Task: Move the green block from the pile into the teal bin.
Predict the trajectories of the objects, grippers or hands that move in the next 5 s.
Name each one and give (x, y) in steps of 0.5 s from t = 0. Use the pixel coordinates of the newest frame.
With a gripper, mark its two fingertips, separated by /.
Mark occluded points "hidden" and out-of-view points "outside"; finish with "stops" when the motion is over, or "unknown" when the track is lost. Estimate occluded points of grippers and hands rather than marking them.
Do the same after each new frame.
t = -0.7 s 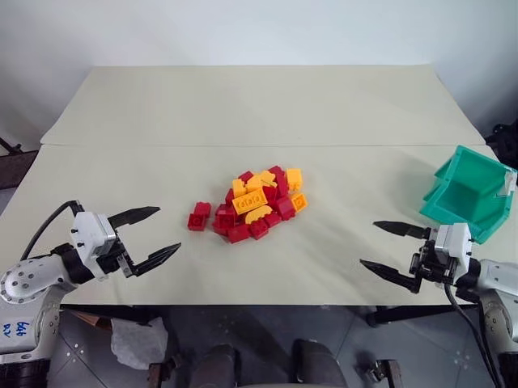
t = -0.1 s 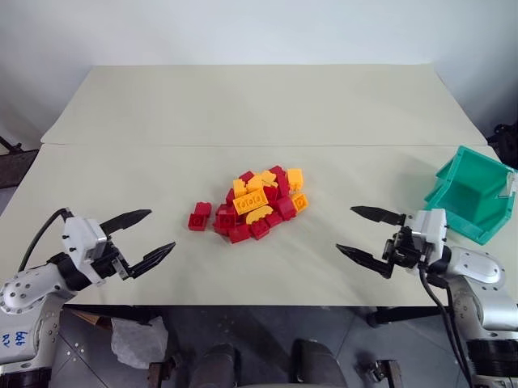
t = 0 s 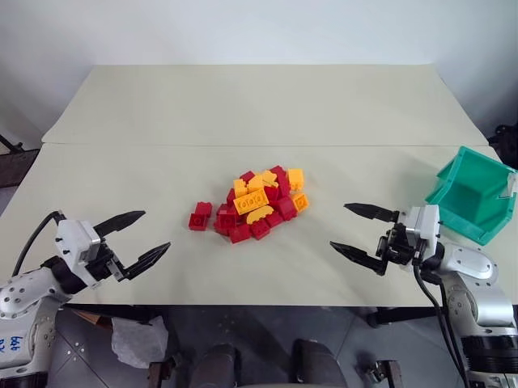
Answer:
green block: hidden hidden hidden hidden (255, 194) (255, 193) (255, 193) (271, 199) (308, 217) (327, 228) (319, 230)
long yellow block: (250, 201) (254, 199) (257, 197) (248, 182) (236, 174) (235, 175) hidden hidden hidden (236, 172) (234, 172)
small yellow block: (240, 188) hidden hidden hidden hidden (216, 167) hidden (219, 167) stops
yellow block: (255, 184) (258, 183) (262, 182) hidden hidden (228, 170) hidden hidden hidden (232, 167) (231, 167)
small red block: (247, 179) (251, 178) (254, 177) (250, 168) (244, 163) (244, 163) (244, 163) hidden hidden (246, 163) (244, 163)
square red block: (232, 197) hidden hidden hidden hidden hidden hidden hidden hidden (222, 195) hidden
left gripper: (146, 212)/(171, 242) (203, 210)/(217, 228) (261, 207)/(264, 214) (265, 191)/(265, 194) (254, 188)/(255, 192) (249, 186)/(253, 198) (256, 178)/(262, 200) (274, 188)/(277, 208) (313, 206)/(315, 228) (331, 214)/(331, 240) (313, 203)/(310, 238)
right gripper: (343, 205)/(329, 242) (352, 205)/(334, 242) (360, 205)/(339, 243) (356, 204)/(334, 241) (349, 205)/(328, 242) (348, 205)/(327, 243) (348, 207)/(328, 245) (359, 215)/(337, 251) (383, 229)/(357, 263) (393, 233)/(365, 266) (376, 224)/(353, 257)

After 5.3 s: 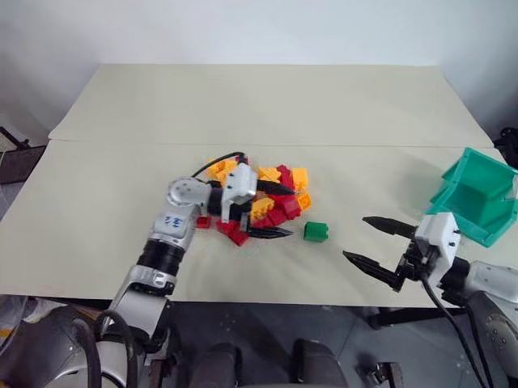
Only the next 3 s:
green block: (316, 232) (312, 229) (317, 227) (416, 195) (492, 183) (482, 190) (459, 200)
left gripper: (295, 192)/(293, 233) (245, 203)/(248, 245) (225, 213)/(232, 256) (271, 187)/(284, 231) (282, 184)/(296, 226) (257, 191)/(270, 232) (222, 203)/(232, 242)
right gripper: (362, 218)/(342, 251) (337, 212)/(324, 239) (327, 218)/(319, 237) (425, 195)/(409, 205) (498, 184)/(480, 192) (476, 180)/(450, 200) (429, 177)/(405, 210)

